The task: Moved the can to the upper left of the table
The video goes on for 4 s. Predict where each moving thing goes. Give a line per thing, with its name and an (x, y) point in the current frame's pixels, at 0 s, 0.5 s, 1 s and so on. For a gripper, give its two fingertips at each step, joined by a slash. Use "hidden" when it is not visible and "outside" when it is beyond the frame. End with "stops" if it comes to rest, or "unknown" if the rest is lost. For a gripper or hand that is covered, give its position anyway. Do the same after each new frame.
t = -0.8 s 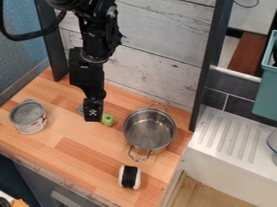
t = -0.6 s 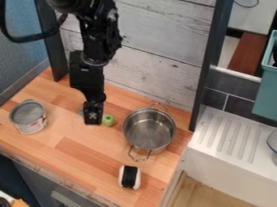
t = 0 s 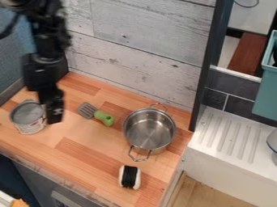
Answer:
tin can with white label: (29, 117) (29, 117) (29, 117) (33, 112) (41, 102) (60, 92) (72, 87) (77, 85) (77, 85)
black robot gripper: (55, 122)/(46, 107) (18, 133)/(8, 119) (10, 137)/(0, 124) (19, 132)/(2, 120) (35, 121)/(14, 111) (56, 108)/(37, 97) (66, 105)/(48, 93) (67, 103)/(50, 92) (55, 100)/(38, 88)

